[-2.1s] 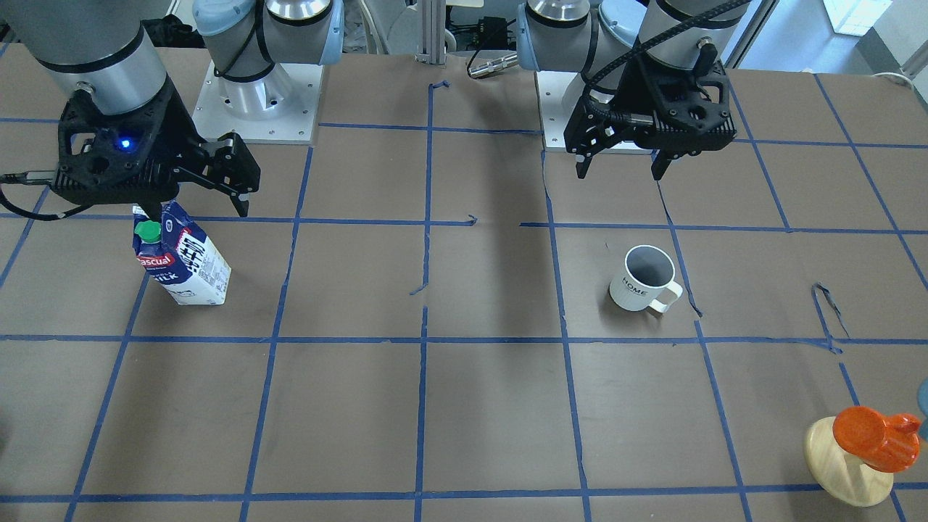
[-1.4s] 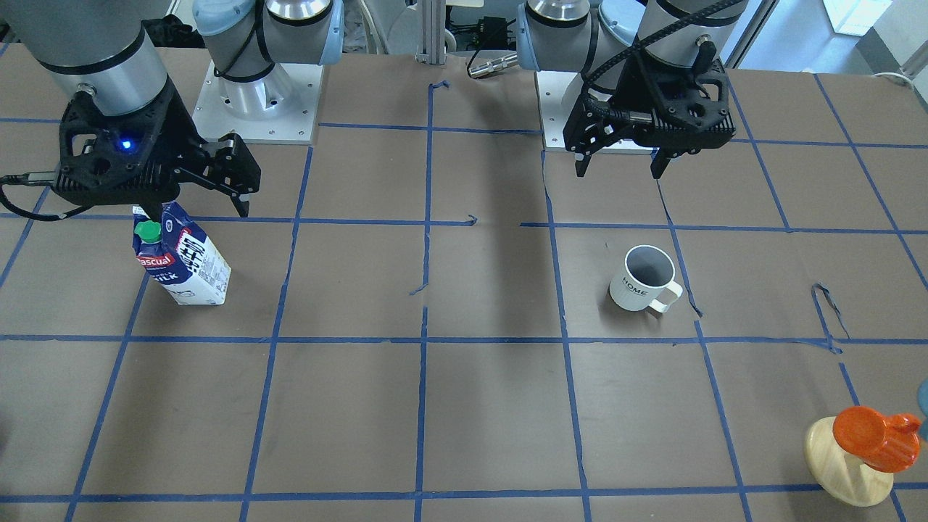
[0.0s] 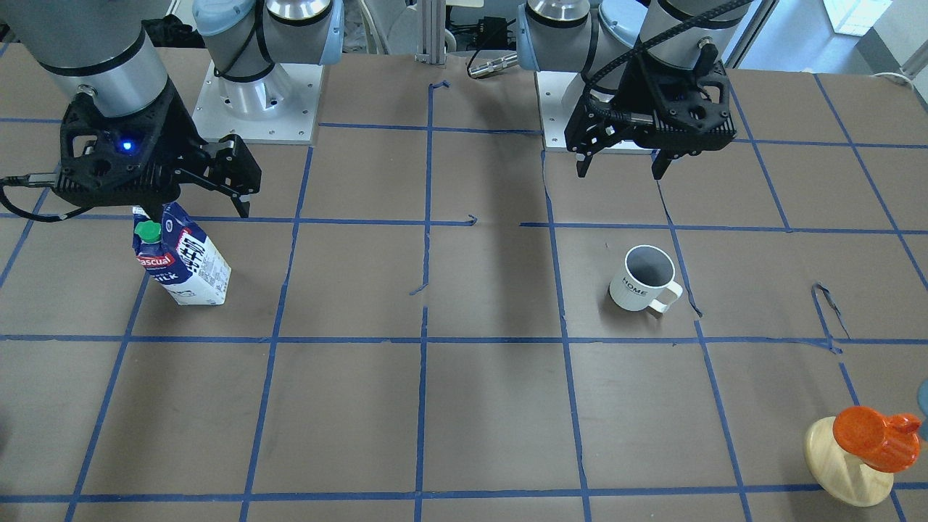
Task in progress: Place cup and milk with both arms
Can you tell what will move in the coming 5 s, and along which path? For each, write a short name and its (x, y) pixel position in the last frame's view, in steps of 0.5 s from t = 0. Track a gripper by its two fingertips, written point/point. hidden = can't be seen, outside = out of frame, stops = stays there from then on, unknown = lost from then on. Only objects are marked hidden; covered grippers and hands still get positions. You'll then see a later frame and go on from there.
blue and white milk carton: (183, 257) (183, 257) (183, 257) (183, 257) (183, 257) (183, 257) (183, 257) (183, 257) (183, 257) (192, 257) (209, 257)
white mug: (644, 278) (644, 278) (644, 278) (644, 278) (644, 278) (644, 278) (644, 278) (644, 278) (642, 280) (607, 274) (542, 259)
robot's left gripper: (651, 175)/(582, 173) (651, 176)/(583, 173) (651, 176)/(583, 174) (651, 176)/(583, 174) (648, 181)/(583, 180) (642, 231)/(586, 227) (642, 269)/(590, 257) (644, 267)/(599, 260) (623, 267)/(617, 266) (600, 271)/(597, 271) (490, 251)/(488, 251)
robot's right gripper: (243, 211)/(164, 215) (243, 211)/(164, 215) (243, 212)/(165, 215) (239, 213)/(161, 216) (241, 213)/(164, 216) (225, 216)/(147, 219) (160, 230)/(88, 232) (177, 248)/(115, 248) (191, 244)/(132, 244) (192, 243)/(136, 243) (175, 241)/(153, 241)

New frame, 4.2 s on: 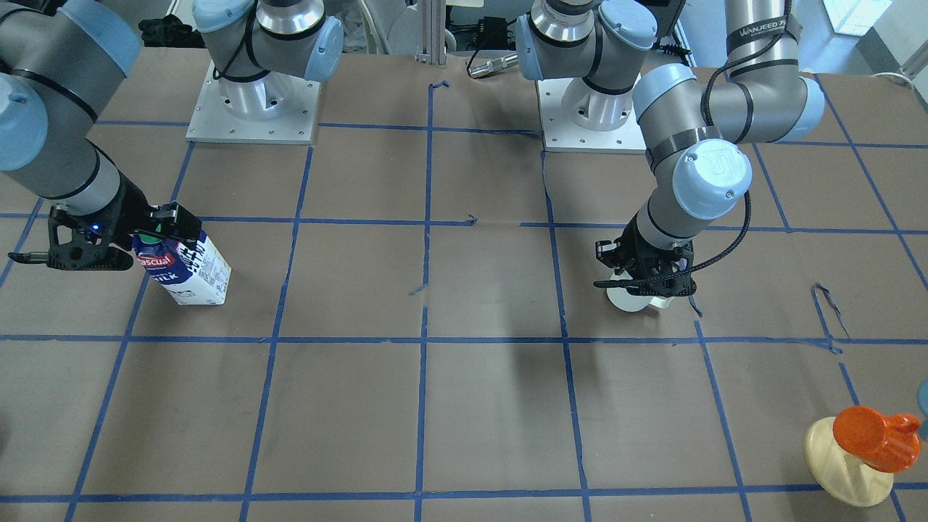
blue and white milk carton: (183, 257) (200, 257) (217, 257) (234, 257) (257, 256) (294, 246) (336, 235) (367, 224) (377, 223) stops
white mug: (639, 281) (575, 266) (511, 251) (447, 237) (431, 239) stops
robot's left gripper: (619, 270)/(616, 270) (554, 266)/(552, 266) (445, 234)/(442, 234) (416, 223)/(413, 223) (418, 224)/(403, 225) (449, 214)/(392, 214) (541, 193)/(477, 189) (635, 170)/(566, 171) (656, 180)/(585, 181) (660, 181)/(589, 182) (664, 182)/(593, 183)
robot's right gripper: (192, 244)/(134, 244) (186, 242)/(144, 242) (172, 237)/(151, 237) (224, 231)/(204, 232) (255, 229)/(236, 231) (276, 226)/(258, 227) (336, 212)/(318, 212) (379, 200)/(362, 199) (384, 202)/(368, 201) (381, 208)/(364, 207) (387, 221)/(329, 220)

